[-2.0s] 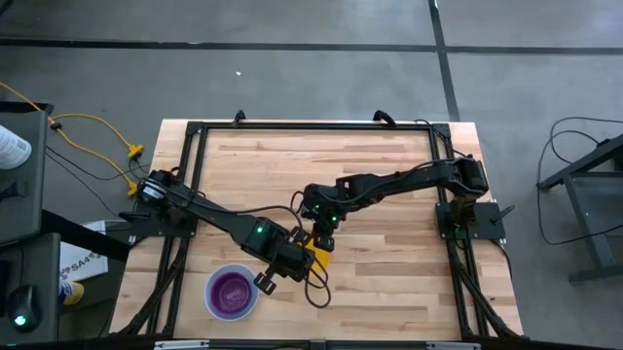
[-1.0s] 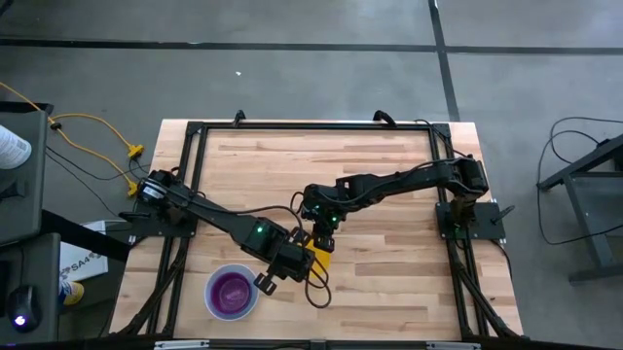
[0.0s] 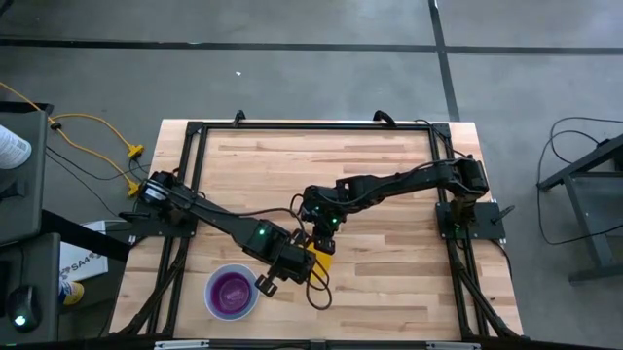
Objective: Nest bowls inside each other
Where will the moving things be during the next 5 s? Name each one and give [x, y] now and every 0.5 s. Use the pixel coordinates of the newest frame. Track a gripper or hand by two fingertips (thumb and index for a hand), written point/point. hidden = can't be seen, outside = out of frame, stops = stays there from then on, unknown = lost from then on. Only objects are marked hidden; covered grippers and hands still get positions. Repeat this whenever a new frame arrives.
yellow bowl: [315, 262] [314, 261] [313, 260] [312, 260] [307, 260] [299, 261] [291, 264] [280, 269] [261, 279] [241, 283] [233, 289]
robot's left gripper: [295, 268]/[293, 271] [293, 270]/[293, 270] [293, 270]/[293, 270] [291, 270]/[291, 270] [289, 272]/[289, 272] [284, 273]/[284, 273] [277, 279]/[277, 279] [268, 285]/[268, 285] [252, 300]/[252, 300] [233, 304]/[233, 304] [229, 311]/[229, 311]
robot's right gripper: [311, 242]/[311, 242] [309, 242]/[309, 242] [309, 244]/[309, 240] [308, 247]/[308, 240] [309, 250]/[309, 243] [312, 254]/[311, 248] [314, 258]/[313, 252] [313, 258]/[313, 252] [312, 262]/[312, 256] [309, 262]/[309, 256] [306, 263]/[306, 256]

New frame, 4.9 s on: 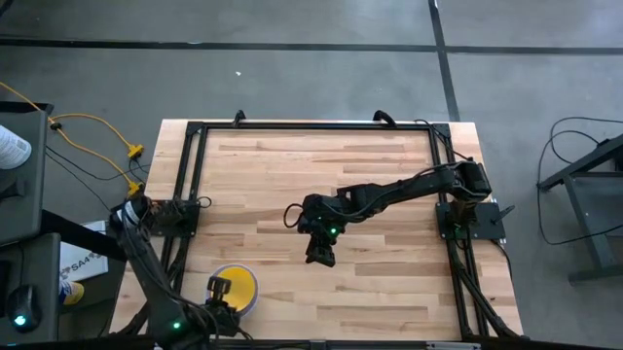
robot's left gripper: [229, 311]/[229, 311] [226, 313]/[226, 313] [225, 310]/[225, 313] [227, 309]/[227, 313] [233, 300]/[233, 304] [245, 274]/[244, 278] [267, 260]/[266, 264] [278, 246]/[279, 250] [269, 238]/[269, 242] [256, 237]/[256, 241] [252, 233]/[252, 237]
robot's right gripper: [306, 262]/[306, 256] [307, 264]/[306, 258] [306, 265]/[305, 258] [305, 264]/[305, 258] [300, 263]/[299, 256] [299, 257]/[297, 250] [312, 244]/[310, 235] [326, 260]/[323, 251] [346, 257]/[344, 246] [370, 253]/[370, 242] [380, 244]/[382, 235]

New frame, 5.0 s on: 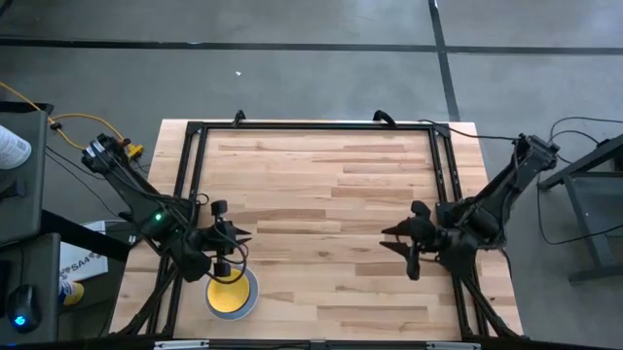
robot's left gripper: [252, 233]/[252, 237] [251, 245]/[251, 249] [244, 243]/[243, 247] [243, 242]/[242, 246] [245, 244]/[244, 248] [246, 244]/[245, 248] [246, 244]/[245, 248] [246, 244]/[245, 248] [246, 244]/[245, 248] [246, 244]/[245, 248] [244, 251]/[243, 254]
robot's right gripper: [380, 244]/[382, 235] [383, 242]/[383, 233] [387, 241]/[386, 232] [394, 246]/[391, 238] [403, 266]/[397, 257] [407, 270]/[401, 262] [406, 273]/[401, 265] [410, 266]/[404, 258] [415, 264]/[409, 256] [417, 264]/[410, 256] [406, 188]/[407, 186]

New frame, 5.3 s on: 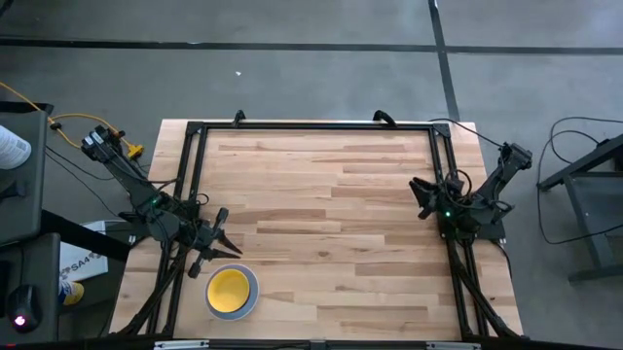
robot's left gripper: [243, 254]/[241, 258] [242, 254]/[240, 258] [240, 252]/[239, 256] [240, 258]/[238, 261] [231, 262]/[229, 265] [225, 263]/[223, 266] [221, 269]/[219, 272] stops
robot's right gripper: [410, 182]/[413, 179] [403, 194]/[406, 188] [401, 200]/[403, 194] stops

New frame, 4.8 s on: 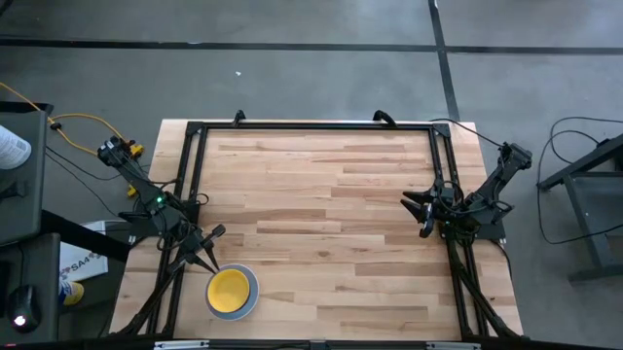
robot's right gripper: [401, 200]/[403, 194] [404, 235]/[401, 227] [414, 257]/[409, 249] [418, 266]/[411, 258] [417, 266]/[411, 258] [416, 266]/[410, 258] [419, 268]/[412, 261] stops

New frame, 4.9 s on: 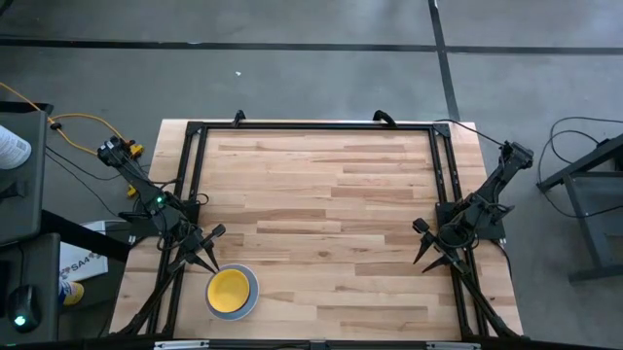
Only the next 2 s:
human hand: outside [0, 336]/[5, 311] [1, 322]/[9, 297] stops

